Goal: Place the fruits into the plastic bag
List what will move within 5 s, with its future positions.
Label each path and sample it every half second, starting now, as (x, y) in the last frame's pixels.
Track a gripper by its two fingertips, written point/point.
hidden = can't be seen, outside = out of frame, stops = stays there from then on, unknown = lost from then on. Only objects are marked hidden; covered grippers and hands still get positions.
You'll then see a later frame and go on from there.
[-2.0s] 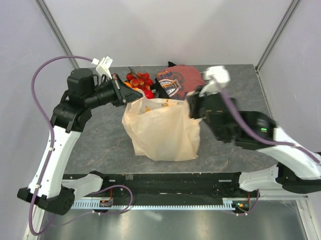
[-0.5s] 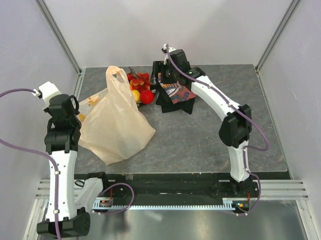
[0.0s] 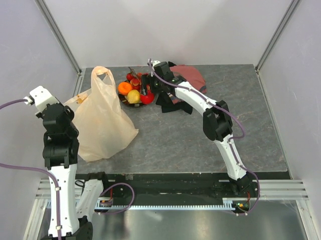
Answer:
translucent plastic bag: (103, 120) (102, 121) (103, 122) (105, 122) (107, 124) (109, 127) (109, 129) (109, 133) (111, 138) (111, 140) (111, 142)
red apple: (147, 97) (147, 97) (147, 97) (152, 92) (139, 84) (104, 80) (97, 78) (98, 86) (115, 100) (115, 109) (101, 129)
robot's left gripper: (54, 106)/(54, 106) (57, 110)/(57, 110) (59, 110)/(59, 110) (60, 111)/(60, 111) (75, 108)/(75, 108) (80, 116)/(80, 116) (82, 128)/(82, 128) (84, 133)/(84, 133) (81, 128)/(81, 128) (79, 126)/(79, 126) (84, 126)/(84, 126)
robot's right gripper: (142, 93)/(155, 90) (142, 96)/(155, 92) (141, 100)/(153, 96) (145, 98)/(156, 94) (148, 53)/(161, 50) (98, 78)/(108, 71) (92, 86)/(101, 77) (88, 87)/(98, 77) (114, 115)/(123, 104) (119, 116)/(126, 103) (95, 138)/(102, 124)

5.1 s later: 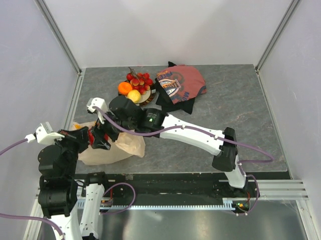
translucent plastic bag: (111, 143) (111, 143) (111, 143) (114, 147) (116, 147) (118, 147) (119, 145) stops
red apple: (97, 136) (98, 129) (113, 133) (127, 140) stops
dark purple grapes: hidden hidden (104, 143) hidden hidden hidden (120, 146) stops
robot's left gripper: (86, 126)/(86, 126) (89, 129)/(89, 129) (89, 127)/(89, 127) (88, 130)/(88, 130) (89, 132)/(89, 132) (91, 132)/(91, 132) (92, 131)/(92, 131) (95, 131)/(95, 131) (100, 134)/(100, 134) stops
robot's right gripper: (94, 145)/(100, 130) (93, 135)/(103, 121) (110, 137)/(121, 125) (126, 147)/(136, 137) (120, 144)/(131, 133) (114, 134)/(125, 123) (127, 104)/(140, 98) (127, 98)/(142, 94) (131, 98)/(144, 96) (128, 96)/(141, 95) (130, 99)/(143, 99)

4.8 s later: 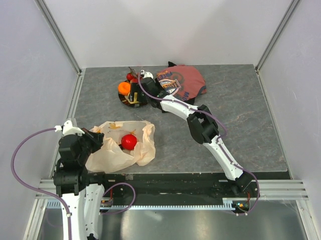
yellow lemon: (134, 97) (136, 96) (138, 95) (140, 95) (145, 85) (137, 99) (132, 124) (125, 133) (124, 140) (127, 147) (127, 149)
robot's right gripper: (130, 98)/(142, 97) (130, 97)/(142, 98) (131, 97)/(142, 97) (136, 97)/(147, 97) (142, 89)/(153, 88) (137, 101)/(149, 97) (128, 134)/(139, 126) (128, 139)/(138, 130) (120, 149)/(129, 140) (123, 155)/(132, 146) (123, 157)/(133, 146)

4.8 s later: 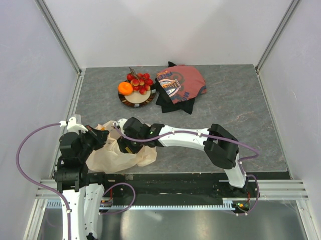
bunch of red lychees: (140, 82) (140, 82) (140, 82) (140, 82) (140, 82) (140, 82) (140, 82) (140, 82) (139, 82) (140, 82) (147, 79)
robot's right gripper: (123, 157)/(133, 147) (123, 153)/(134, 142) (122, 133)/(134, 122) (142, 95)/(155, 92) (140, 85)/(150, 84) (141, 81)/(148, 81) (136, 79)/(143, 79) (137, 82)/(141, 82) (139, 81)/(139, 81) (143, 76)/(143, 76) (143, 66)/(143, 66)

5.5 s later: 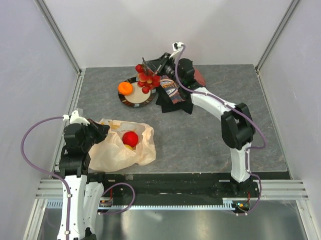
bunch of red lychees: (147, 78) (139, 106) (130, 132) (127, 139) (122, 143) stops
robot's right gripper: (145, 63)/(145, 63) (134, 94)/(134, 94) (128, 117)/(128, 117) (121, 128)/(121, 128) (108, 140)/(108, 140) (119, 137)/(119, 137) (123, 133)/(123, 133) (117, 136)/(127, 130) (140, 126)/(152, 121) (147, 139)/(156, 135) (152, 124)/(152, 124)

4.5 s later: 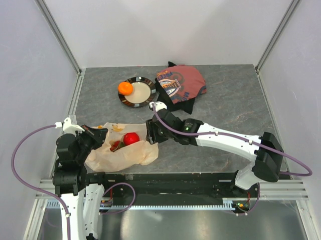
translucent plastic bag: (122, 146) (120, 143) (142, 123) (163, 124) (168, 125) stops
red apple: (131, 140) (132, 135) (143, 117) hidden (179, 118) (178, 118) (178, 119) (178, 119) hidden hidden hidden
bunch of red lychees: (119, 145) (121, 145) hidden hidden hidden (165, 136) (165, 136) (165, 136) hidden hidden hidden
dark purple grapes: hidden hidden (140, 130) (156, 128) (160, 127) (163, 128) stops
robot's left gripper: (106, 129)/(106, 129) (108, 122)/(108, 122) (111, 100)/(111, 100) (139, 108)/(139, 108) (123, 90)/(136, 87) (108, 89)/(122, 83) (112, 85)/(123, 82) (115, 87)/(124, 84) (118, 88)/(126, 86) (120, 88)/(126, 87) (121, 87)/(127, 85)
robot's right gripper: (147, 138)/(156, 135) (153, 121)/(153, 121) (170, 89)/(170, 89) (187, 104)/(187, 104) (199, 99)/(199, 99) (195, 97)/(195, 97) (191, 92)/(191, 92) (188, 88)/(188, 88) stops

